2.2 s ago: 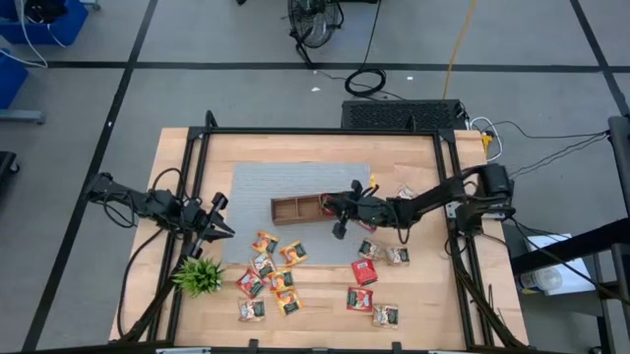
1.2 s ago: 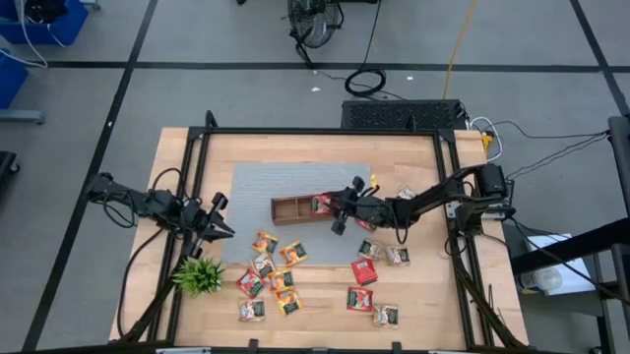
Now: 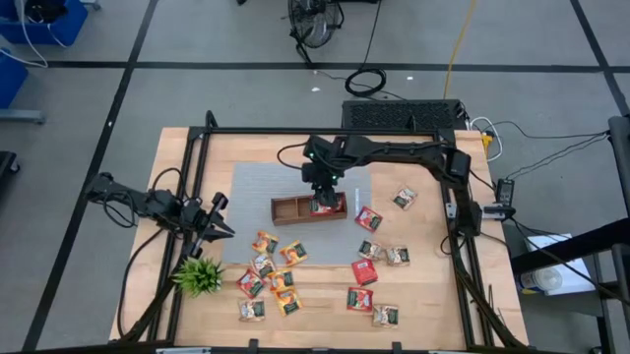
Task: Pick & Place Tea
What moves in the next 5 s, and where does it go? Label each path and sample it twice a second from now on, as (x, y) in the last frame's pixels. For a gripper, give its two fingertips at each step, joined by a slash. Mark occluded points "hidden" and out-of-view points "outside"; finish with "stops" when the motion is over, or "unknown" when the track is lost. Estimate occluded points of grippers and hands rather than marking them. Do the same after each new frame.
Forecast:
robot's right gripper: (313, 199)/(312, 191) (310, 199)/(309, 191) (314, 207)/(313, 200) (318, 211)/(317, 202) (318, 217)/(316, 207) (314, 222)/(312, 213) (318, 221)/(316, 212) (320, 216)/(320, 213) (320, 215)/(320, 215) (327, 202)/(327, 202) (325, 200)/(325, 200)

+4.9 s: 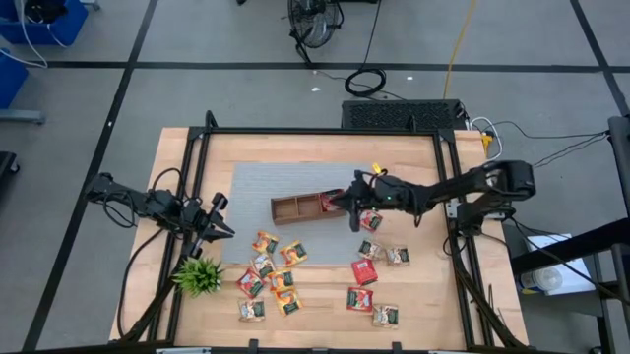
red tea packet: (368, 219) (368, 219) (368, 219) (368, 219) (368, 219) (367, 218) (367, 217) (360, 211) (335, 198) (324, 200) (324, 200)
robot's right gripper: (327, 199)/(327, 199) (322, 201)/(322, 201) (324, 199)/(325, 195) (325, 189)/(328, 181) (347, 211)/(349, 202) (360, 226)/(366, 211) (366, 228)/(371, 215) (368, 219)/(368, 218) (338, 191)/(338, 191) (334, 191)/(334, 191) (334, 196)/(331, 193)

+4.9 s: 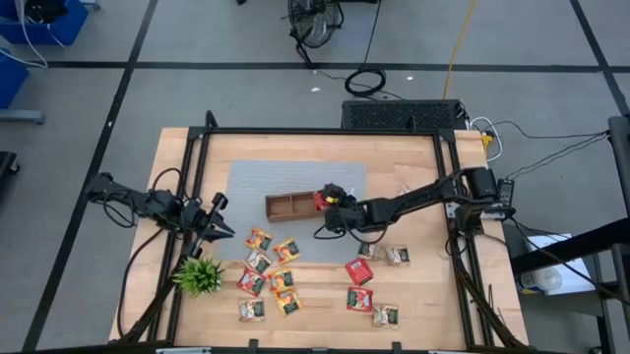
robot's right gripper: (334, 194)/(332, 193) (327, 188)/(324, 182) (323, 204)/(323, 198) (328, 211)/(328, 211) (325, 194)/(325, 194) (332, 198)/(332, 198) (324, 193)/(324, 193) (327, 198)/(327, 198) (328, 201)/(328, 201) (328, 194)/(328, 194) (328, 205)/(328, 205)

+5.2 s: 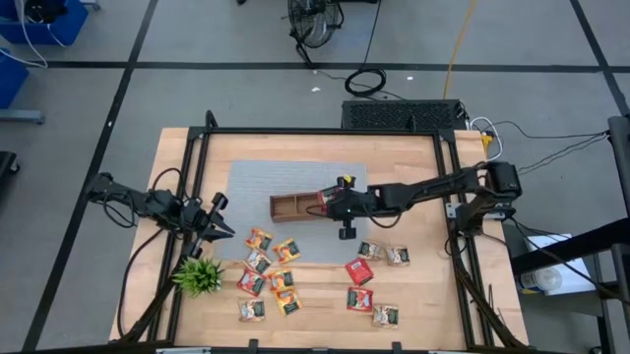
red tea packet: (359, 271) (359, 271) (359, 271) (359, 271) hidden hidden hidden hidden (349, 267) (347, 254) (345, 240)
robot's right gripper: (329, 207)/(329, 207) (333, 205)/(333, 205) (331, 207)/(331, 207) (328, 217)/(328, 216) (348, 278)/(351, 260) (362, 279)/(370, 263) (370, 275)/(377, 264) (370, 275)/(371, 274) (348, 269)/(348, 269) (331, 245)/(331, 245) (341, 241)/(341, 240)

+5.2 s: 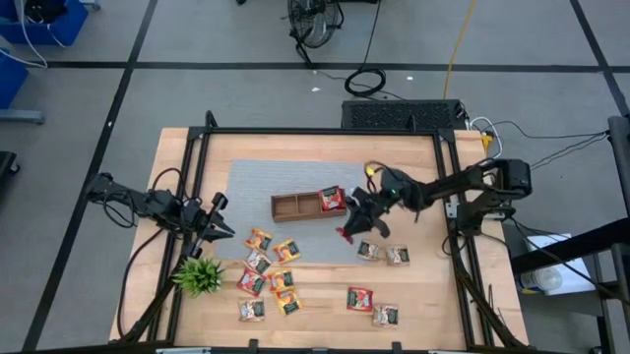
red tea packet: (345, 235) (332, 208) (332, 192) (335, 190) (330, 192) (321, 196) (313, 199) (309, 201) (308, 201) (307, 199) (307, 196)
robot's right gripper: (341, 235)/(341, 235) (327, 201)/(327, 201) (330, 194)/(330, 193) (331, 192)/(332, 189) (327, 194)/(331, 184) (326, 204)/(328, 193) (319, 212)/(321, 199) (311, 215)/(312, 204) (312, 209)/(311, 196) (314, 209)/(311, 197) (310, 196)/(309, 184)

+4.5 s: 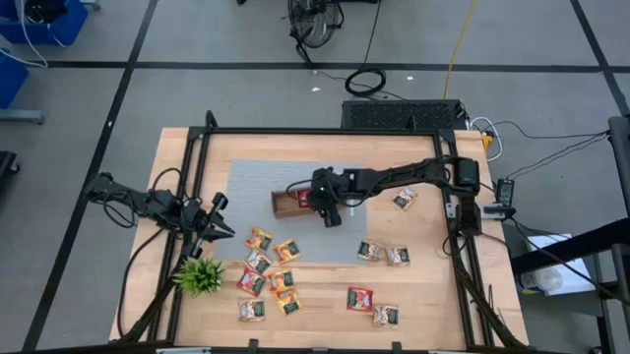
red tea packet: (307, 199) (307, 196) (308, 197) (308, 198) hidden hidden (319, 193) (322, 192) stops
robot's right gripper: (314, 209)/(311, 197) (310, 196)/(309, 184) (311, 203)/(309, 193) (314, 204)/(312, 198) (307, 200)/(307, 200) (308, 197)/(308, 197) (334, 185)/(334, 185) (332, 191)/(332, 191) (332, 187)/(332, 187) (333, 190)/(333, 190) (334, 194)/(332, 193)

